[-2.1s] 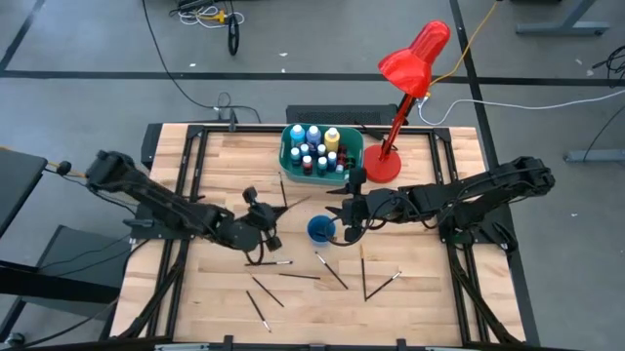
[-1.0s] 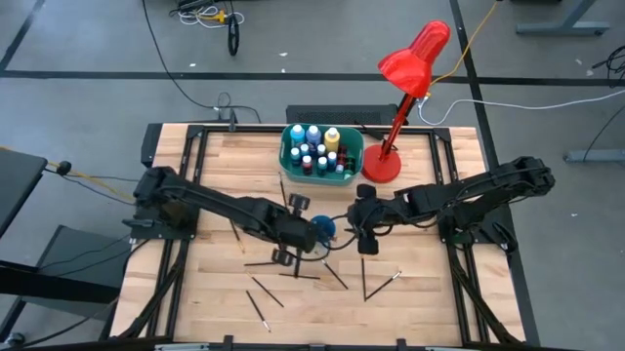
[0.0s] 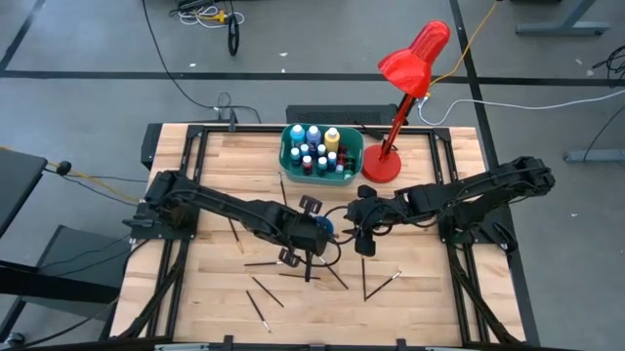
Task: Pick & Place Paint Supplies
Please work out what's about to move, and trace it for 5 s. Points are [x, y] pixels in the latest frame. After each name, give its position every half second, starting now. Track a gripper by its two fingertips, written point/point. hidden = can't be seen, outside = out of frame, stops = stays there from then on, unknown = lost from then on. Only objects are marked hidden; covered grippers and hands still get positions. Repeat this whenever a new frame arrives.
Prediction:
black paintbrush with silver ferrule: [269, 263] [269, 263] [269, 263] [269, 263] [269, 263] [273, 262] [279, 259] [284, 257] [293, 238] [316, 230] [332, 232]
robot's left gripper: [313, 226]/[312, 230] [297, 213]/[296, 217] [283, 232]/[282, 235] [288, 250]/[288, 253] [290, 261]/[290, 264] [288, 260]/[289, 263] [293, 258]/[294, 258] [305, 254]/[305, 255] [308, 237]/[308, 238] [330, 226]/[330, 227] [348, 233]/[348, 233]
robot's right gripper: [343, 232]/[344, 219] [343, 232]/[344, 219] [342, 232]/[343, 218] [339, 232]/[340, 218] [339, 232]/[340, 218] [340, 232]/[339, 218] [340, 232]/[339, 218] [340, 232]/[338, 218] [337, 231]/[335, 217] [345, 226]/[344, 212] [364, 226]/[365, 213]

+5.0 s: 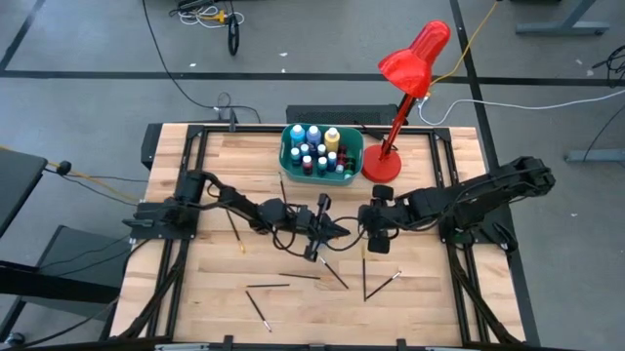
robot's left gripper: [348, 233]/[348, 233] [348, 233]/[347, 236] [349, 229]/[349, 232] [345, 225]/[345, 229] [319, 214]/[319, 218] [309, 225]/[309, 229] [309, 228]/[309, 232] [309, 219]/[309, 223] stops
robot's right gripper: [364, 226]/[365, 213] [363, 228]/[365, 214] [363, 228]/[365, 214] [361, 229]/[362, 216] [349, 243]/[346, 229] [341, 241]/[339, 226] [370, 261]/[363, 249] [368, 262]/[359, 253] [366, 265]/[357, 256] [364, 265]/[355, 257] [354, 258]/[349, 252]

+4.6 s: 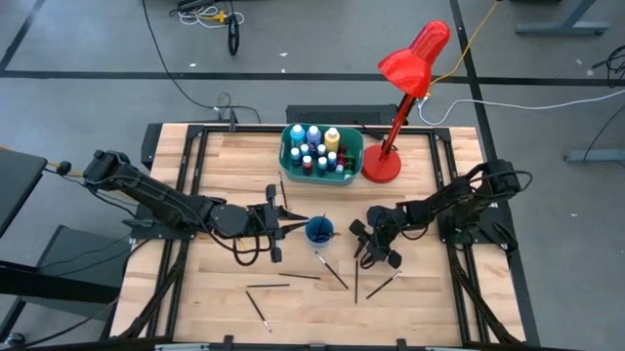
black paintbrush with gold ferrule: [356, 275] [352, 274] [347, 274] [342, 273] [343, 250] [343, 228] [342, 211] [335, 219] [328, 227] [322, 233] [322, 233]
robot's right gripper: [363, 263]/[355, 256] [355, 258]/[350, 253] [353, 258]/[352, 257] [353, 262]/[353, 262] [354, 260]/[354, 260] [346, 214]/[346, 214] [347, 209]/[347, 209] [346, 222]/[346, 222] [337, 220]/[335, 221] [337, 207]/[334, 205] [354, 207]/[353, 202]

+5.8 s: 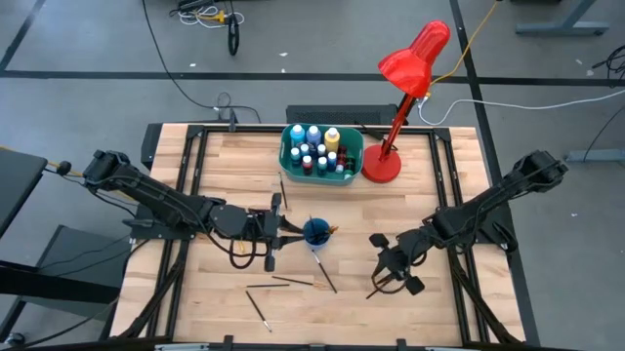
black paintbrush with silver ferrule: [384, 285] [384, 285] [384, 285] [384, 285] [384, 285] [384, 285] [384, 285] [384, 285] [384, 285] [380, 285] [365, 279]
robot's right gripper: [376, 285]/[372, 279] [393, 294]/[387, 288] [406, 290]/[400, 285] [400, 279]/[395, 273] [402, 282]/[397, 276] [401, 283]/[396, 278] [386, 290]/[382, 284] [383, 292]/[380, 288] [378, 293]/[375, 291] [374, 292]/[374, 292] [355, 289]/[355, 289]

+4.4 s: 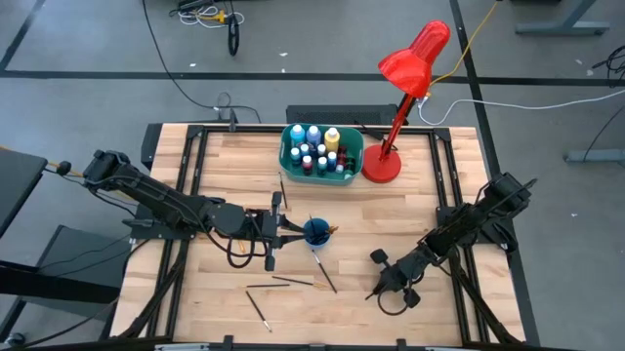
black paintbrush with silver ferrule: [383, 285] [369, 287] [351, 247] [332, 225] [324, 229] stops
robot's left gripper: [310, 232]/[310, 236] [310, 232]/[310, 236] [310, 232]/[310, 236] [310, 232]/[310, 236] [310, 232]/[310, 236] [310, 232]/[310, 236] [310, 232]/[310, 236] [310, 233]/[310, 236] [310, 233]/[309, 237] [304, 233]/[304, 237] [281, 224]/[282, 231]
robot's right gripper: [375, 291]/[374, 291] [361, 295]/[361, 295] [343, 254]/[342, 254] [328, 227]/[328, 227] [323, 239]/[323, 240] [322, 236]/[321, 237] [317, 239]/[315, 241] [315, 232]/[313, 233] [319, 235]/[317, 234] [355, 236]/[354, 236] [364, 229]/[364, 227]

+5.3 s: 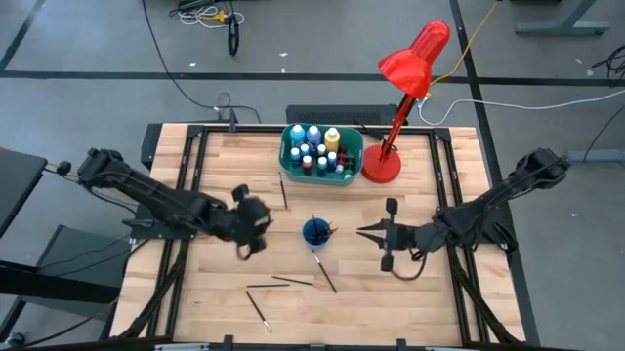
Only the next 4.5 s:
black paintbrush with silver ferrule: [283, 190] [283, 190] [283, 190] [283, 190] [283, 190] [283, 190] [282, 194] [280, 197] [279, 199] [280, 207]
robot's left gripper: [271, 210]/[274, 220] [278, 197]/[287, 202] [277, 194]/[286, 197] [278, 186]/[288, 188] [281, 191]/[290, 192] [279, 190]/[286, 193] [276, 202]/[277, 203] [269, 206]/[275, 208] [269, 206]/[273, 208] [276, 211]/[276, 211]
robot's right gripper: [357, 232]/[357, 229] [355, 214]/[356, 211] [355, 202]/[356, 199] [359, 191]/[361, 186] [358, 193]/[361, 186] stops

